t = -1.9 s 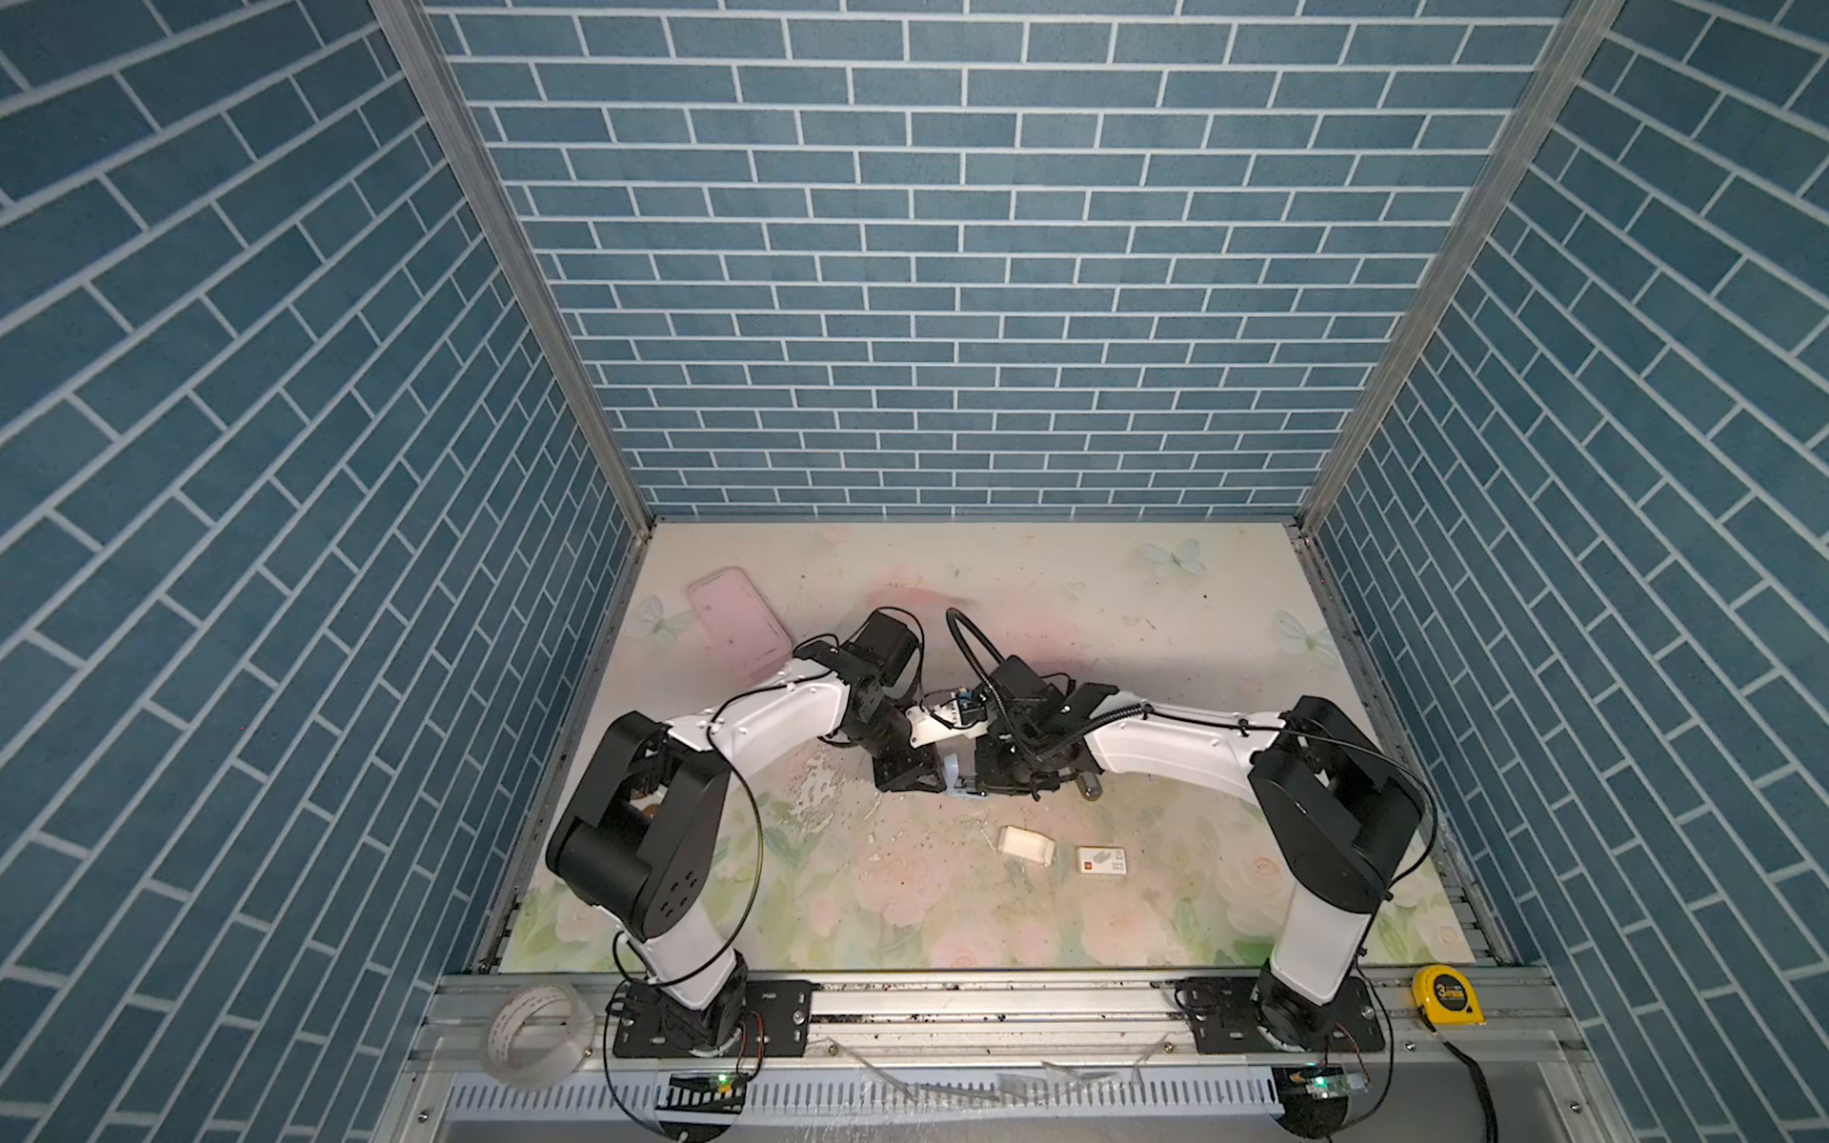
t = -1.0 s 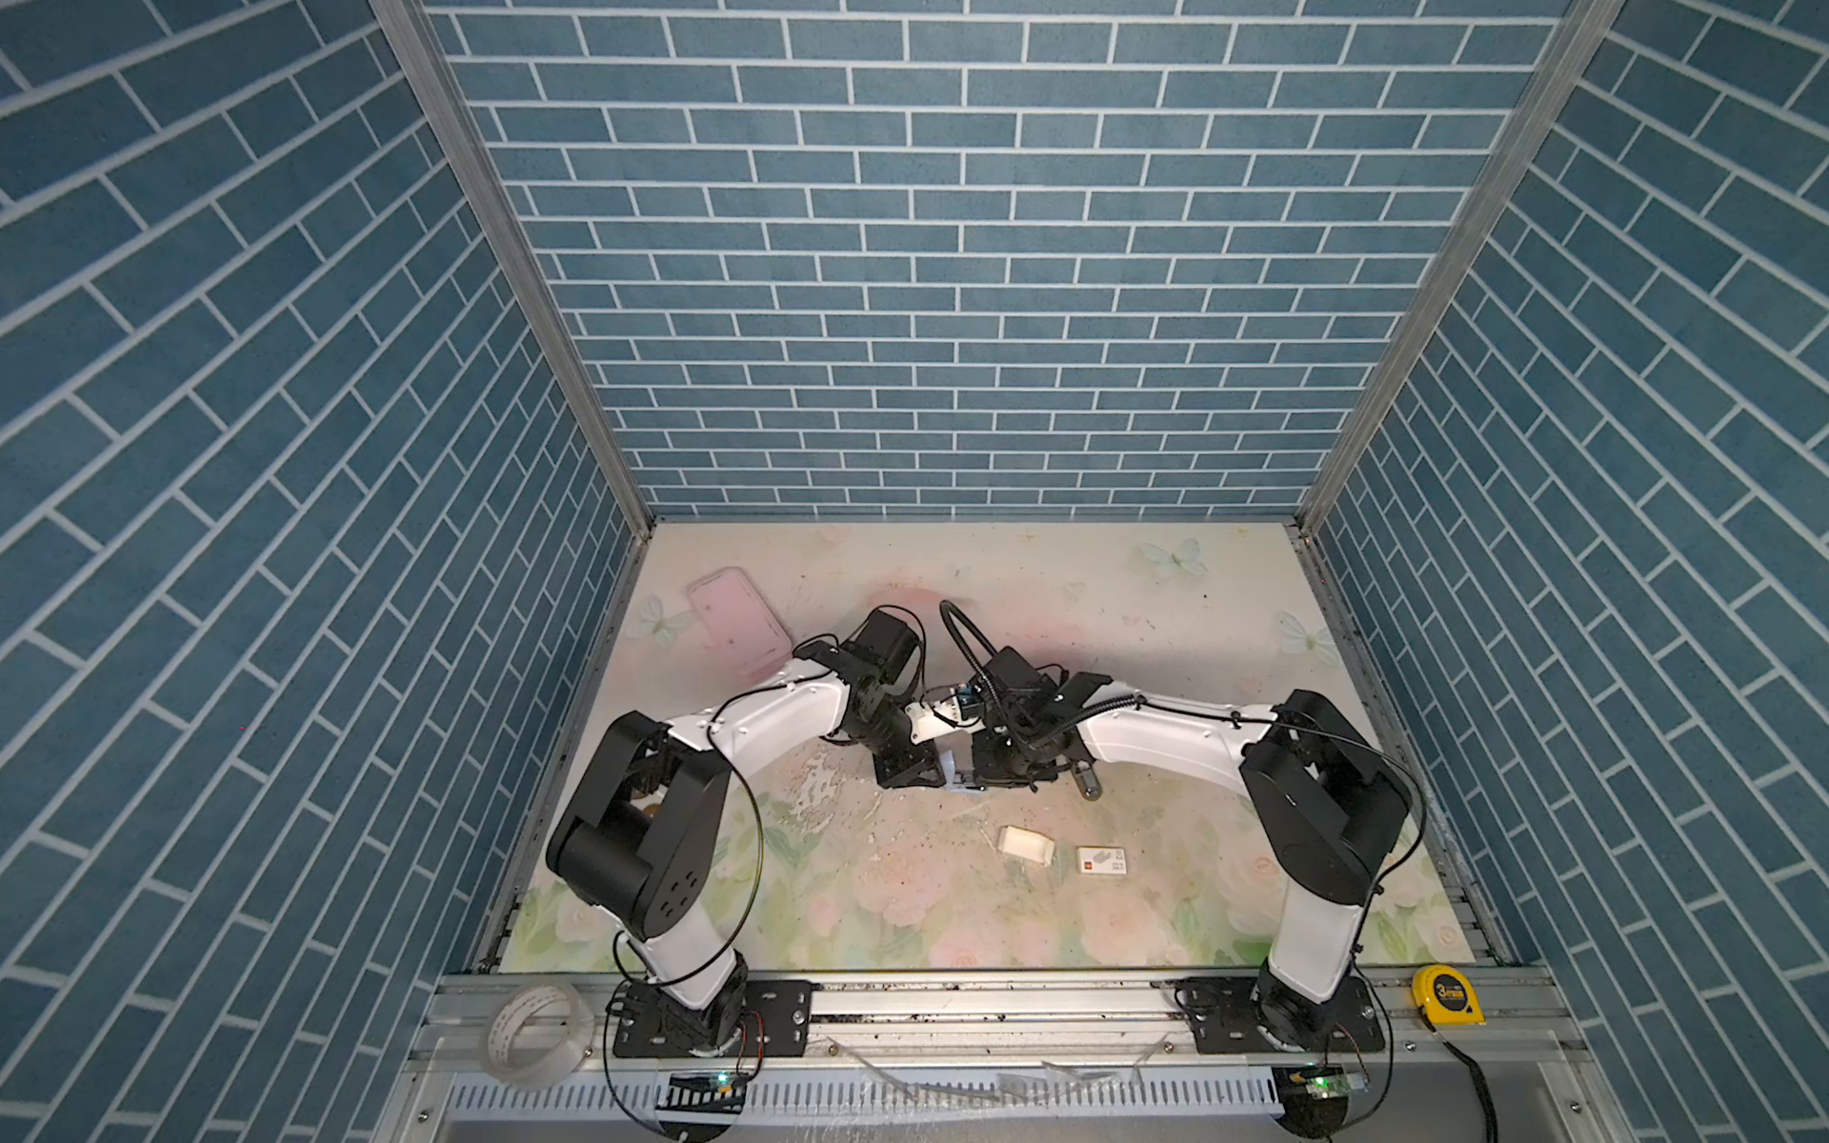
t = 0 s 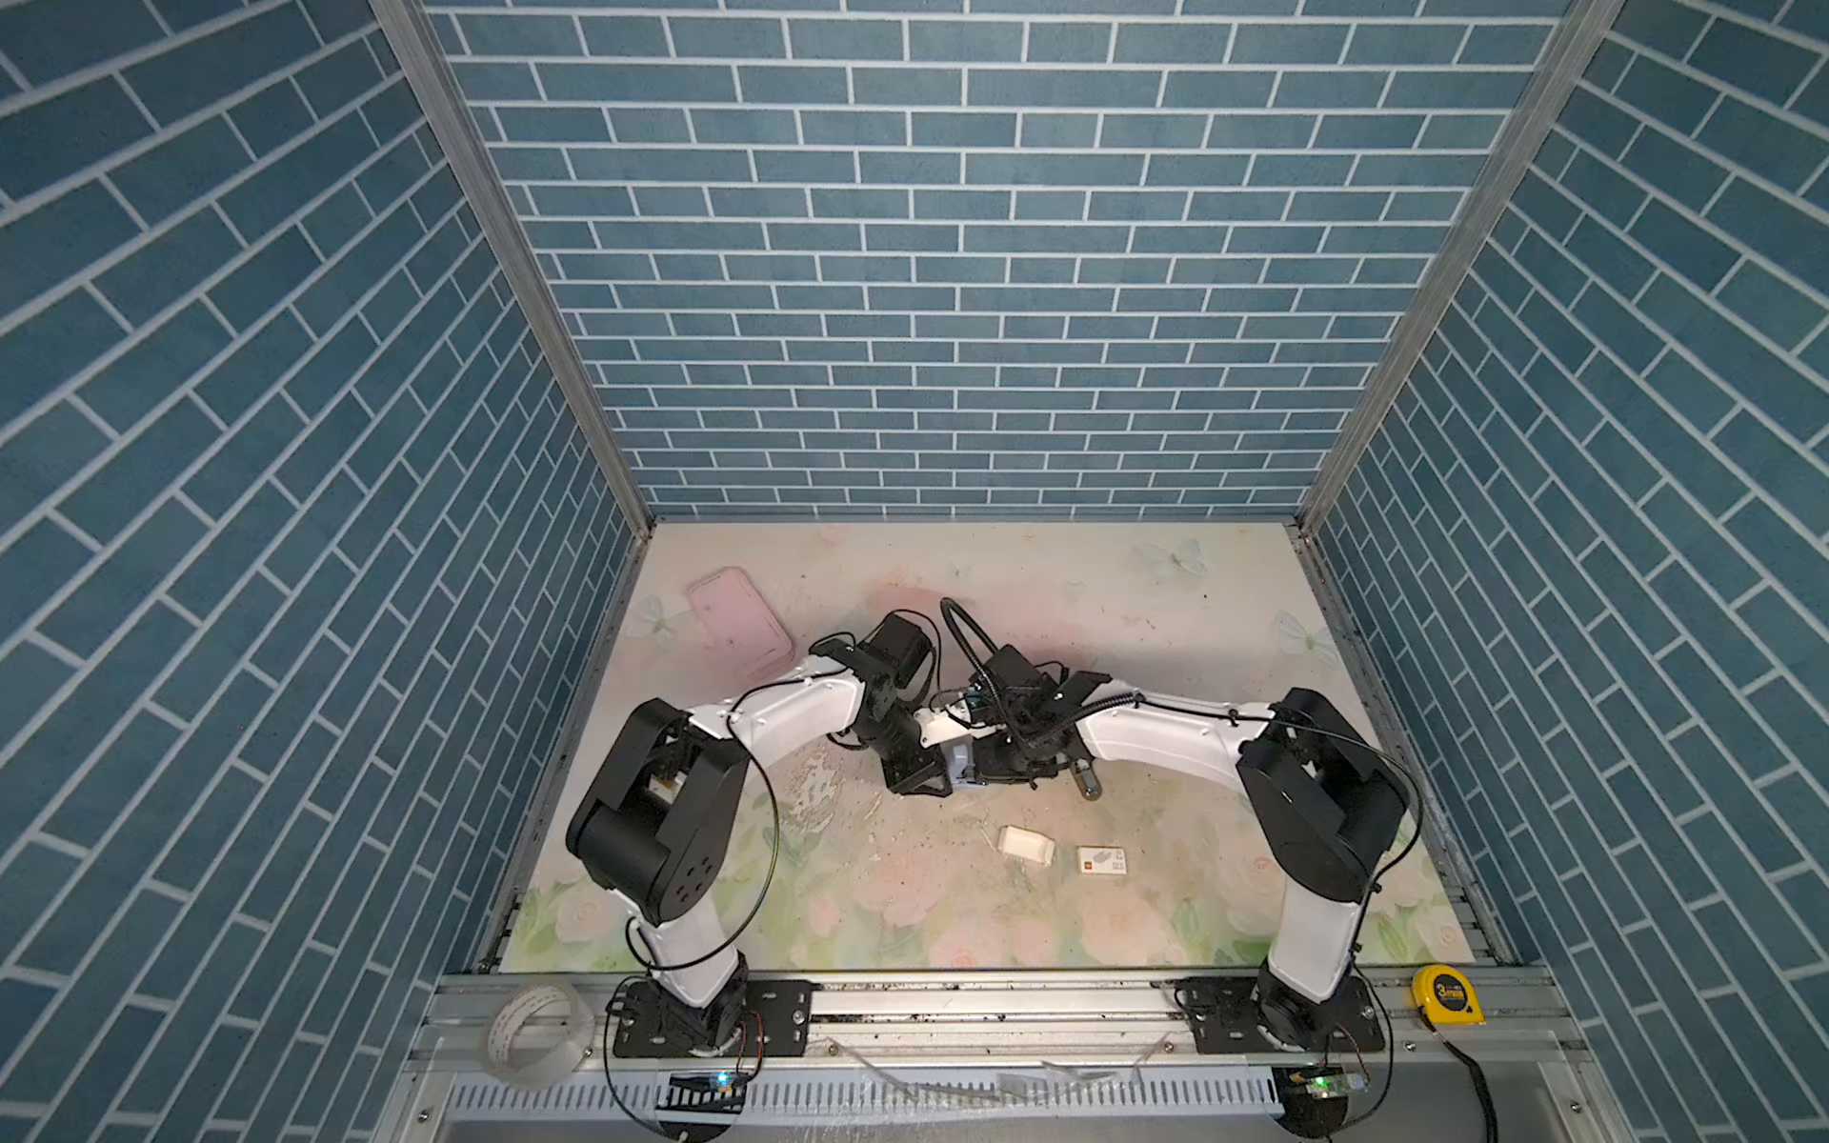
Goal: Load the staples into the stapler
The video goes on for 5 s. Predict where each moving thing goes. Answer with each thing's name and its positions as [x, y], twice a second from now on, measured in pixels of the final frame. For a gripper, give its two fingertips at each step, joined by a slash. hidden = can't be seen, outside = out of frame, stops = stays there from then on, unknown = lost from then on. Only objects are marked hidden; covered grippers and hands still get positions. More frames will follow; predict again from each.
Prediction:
robot's left gripper: [942, 773]/[949, 794] [944, 772]/[951, 792] [942, 770]/[949, 790] [941, 764]/[948, 784] [938, 761]/[945, 782] [939, 757]/[945, 779] [919, 734]/[927, 756] stops

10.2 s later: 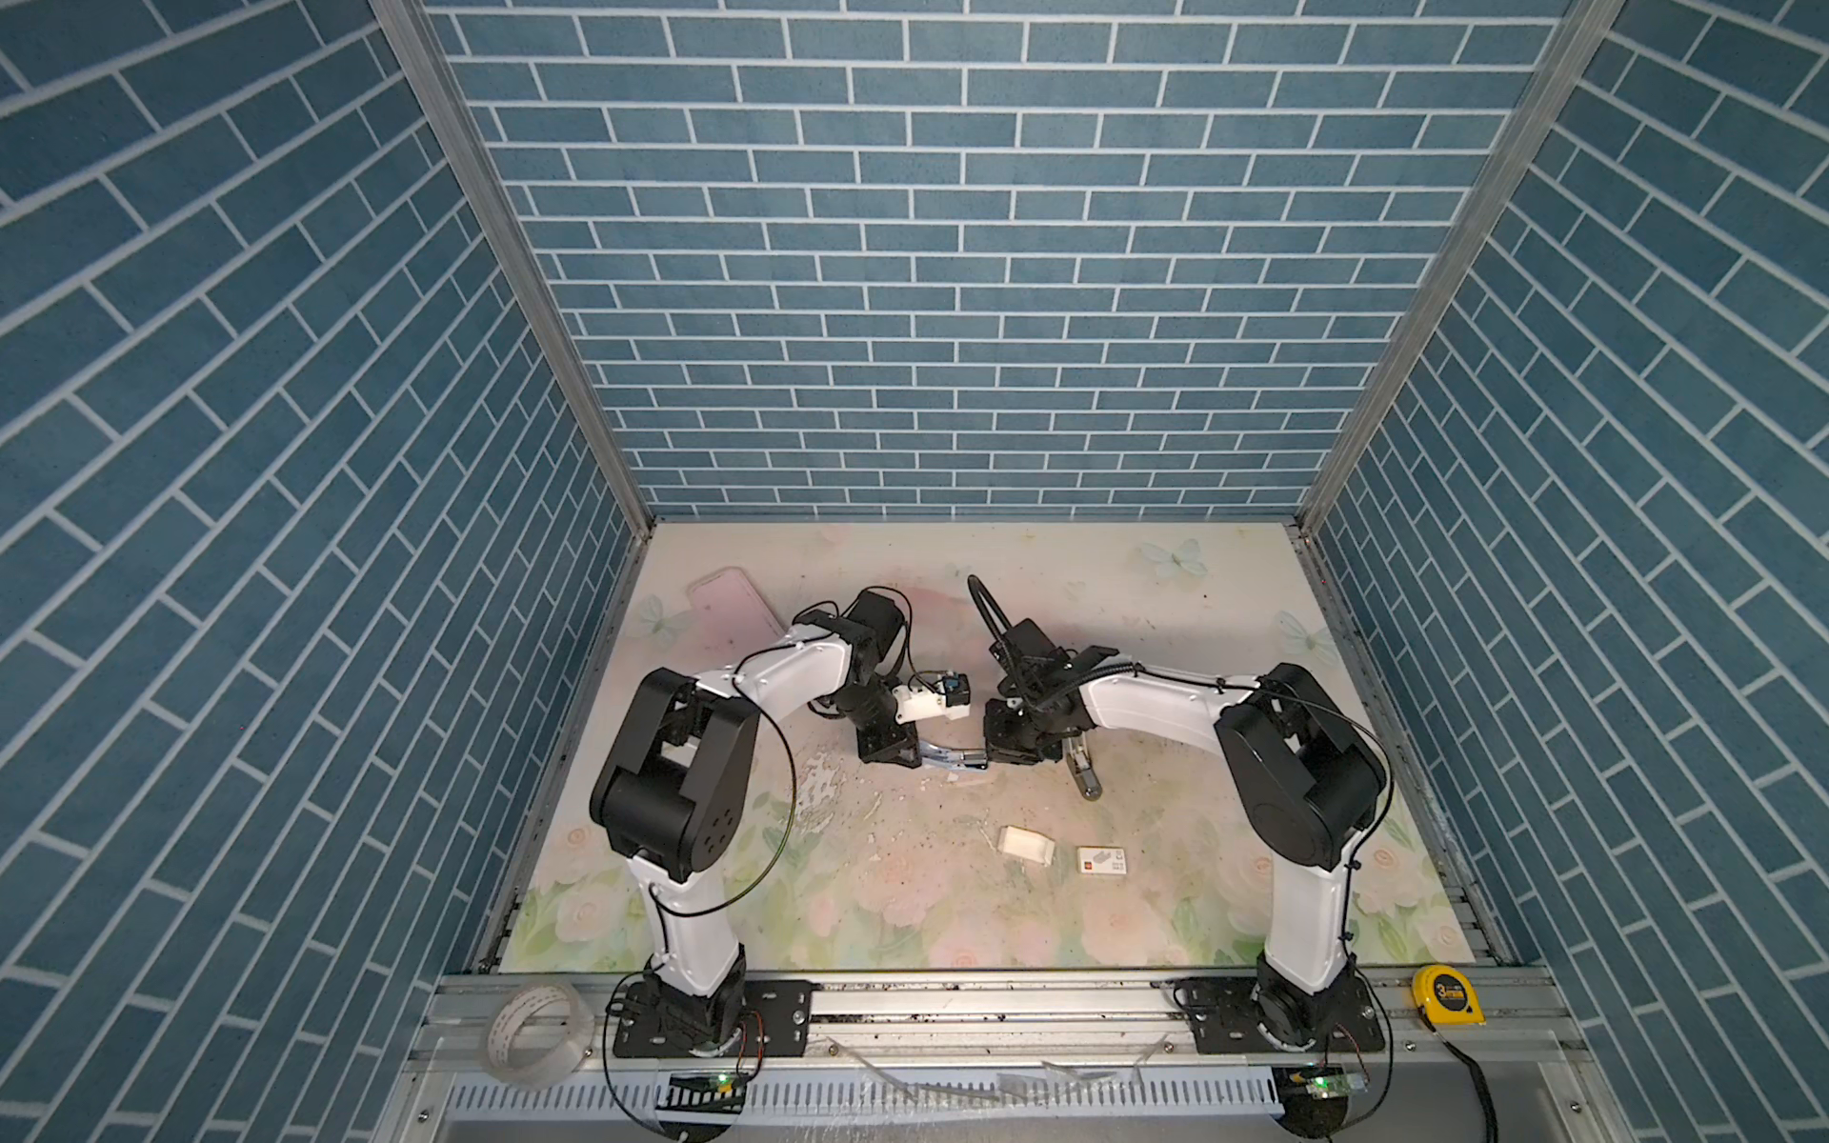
robot's left gripper: [915, 750]/[917, 765] [921, 748]/[924, 764] [920, 755]/[923, 771] [923, 757]/[926, 772] [930, 757]/[934, 771] [945, 752]/[949, 766] [952, 751]/[955, 766] [956, 758]/[958, 771] [955, 768]/[957, 776] [933, 692]/[937, 711] [948, 692]/[941, 719]
robot's right gripper: [986, 757]/[992, 758] [989, 757]/[995, 758] [990, 759]/[996, 759] [992, 759]/[997, 759] [992, 757]/[997, 757] [992, 757]/[997, 757] [993, 757]/[997, 758] [995, 758]/[1000, 759] [997, 759]/[1002, 760] [1015, 758]/[1020, 758] [1042, 705]/[1048, 706]

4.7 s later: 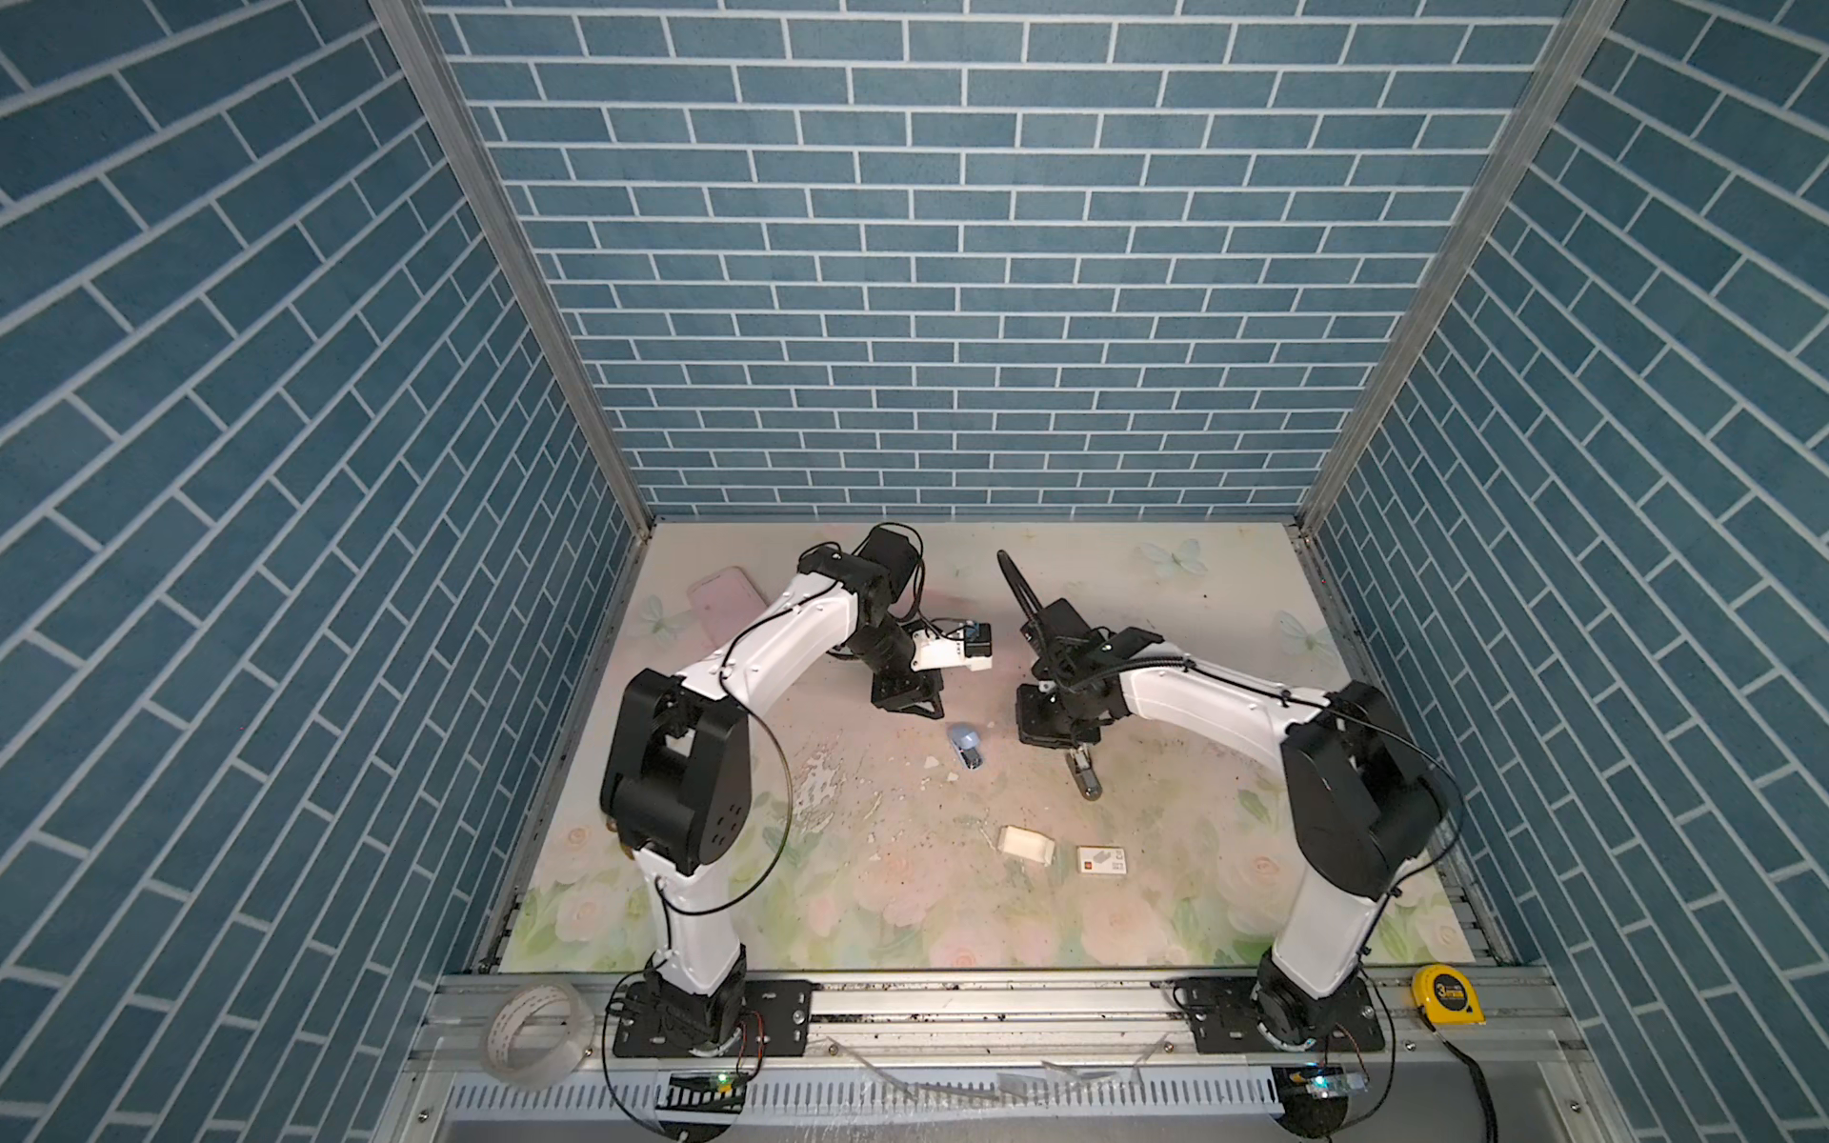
robot's left gripper: [939, 690]/[938, 716] [958, 718]/[947, 746] [966, 723]/[952, 751] [971, 729]/[961, 749] [968, 733]/[960, 749] [969, 739]/[963, 754] [973, 744]/[967, 759] [973, 747]/[967, 762] [973, 745]/[968, 760] [969, 745]/[965, 761] [963, 745]/[958, 772]
robot's right gripper: [1024, 737]/[1030, 737] [1066, 726]/[1073, 728] [1085, 748]/[1091, 749] [1090, 752]/[1096, 753] [1090, 752]/[1095, 754] [1089, 755]/[1094, 756] [1096, 751]/[1099, 752] [1105, 763]/[1108, 764] [1111, 772]/[1115, 772] stops

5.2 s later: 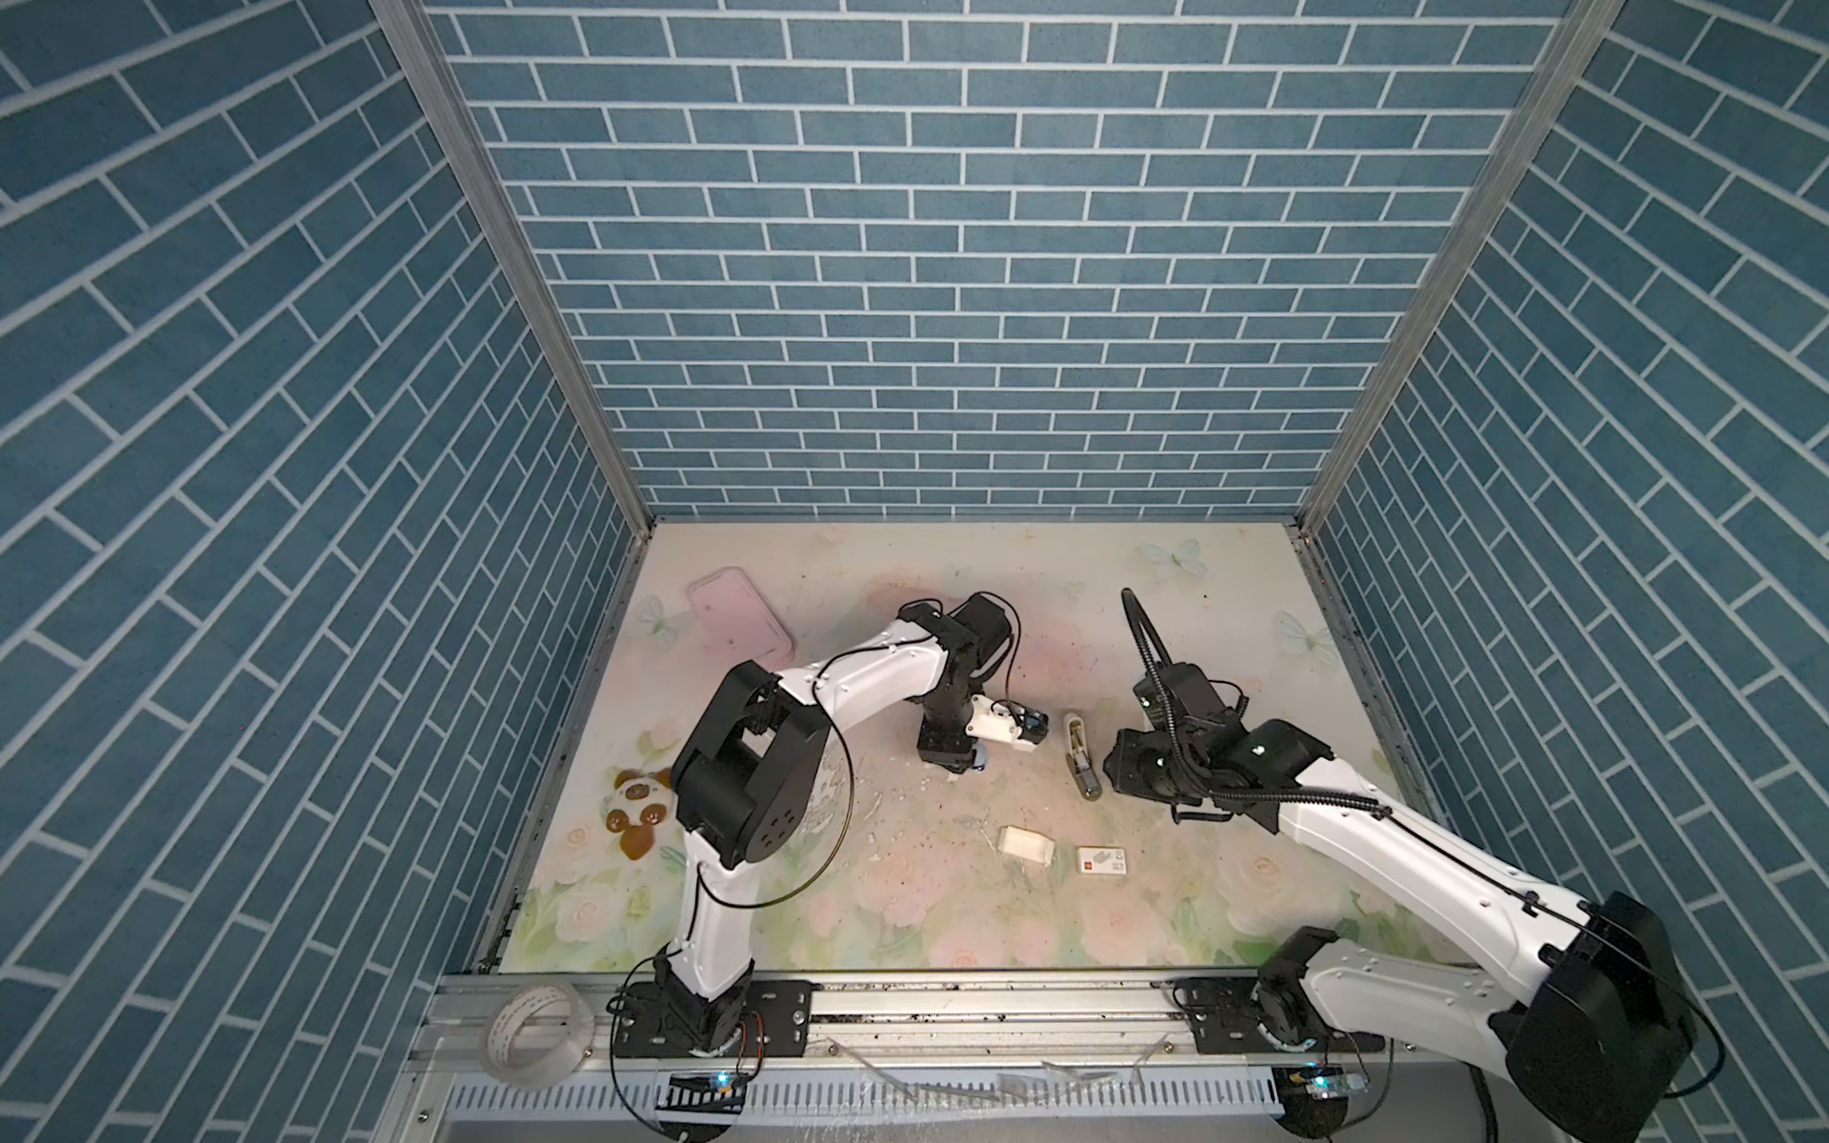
robot's left gripper: [963, 735]/[957, 771] [986, 663]/[986, 705] [1003, 643]/[1011, 682] [993, 640]/[1005, 676] [999, 682]/[1008, 719] [1036, 704]/[1041, 742] [1045, 717]/[1051, 753] [1047, 731]/[1052, 765] stops
robot's right gripper: [1105, 765]/[1125, 769] [1086, 787]/[1100, 789] [1075, 801]/[1088, 804] [1099, 783]/[1111, 787] [1113, 767]/[1125, 770] [1120, 745]/[1129, 751] [1109, 739]/[1117, 744] stops

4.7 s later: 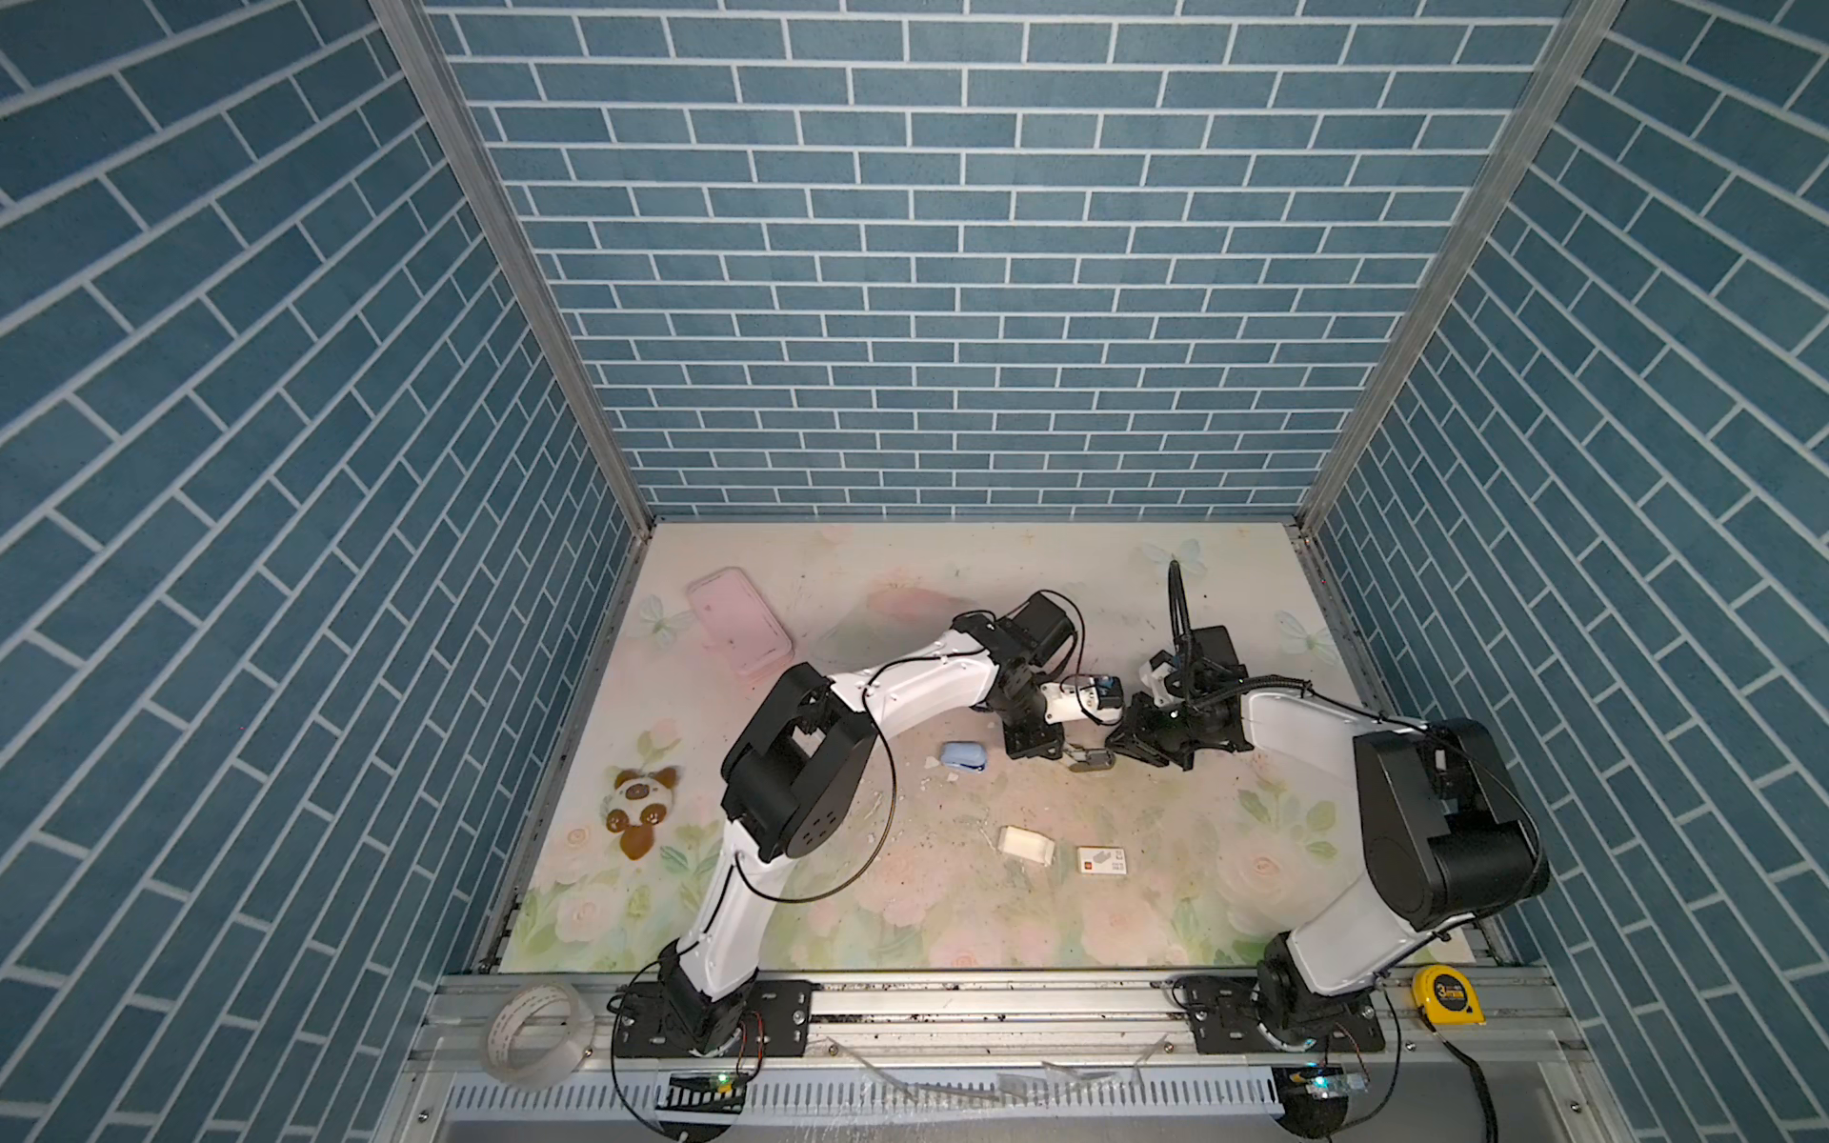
robot's left gripper: [1054, 741]/[1057, 757] [1055, 742]/[1057, 757] [1066, 745]/[1068, 761] [1059, 746]/[1060, 762] [1057, 743]/[1058, 759] [1068, 727]/[1070, 743] [1063, 735]/[1064, 751] [1064, 734]/[1064, 750] [1066, 734]/[1067, 750] [1079, 732]/[1081, 748] [1093, 735]/[1094, 750]

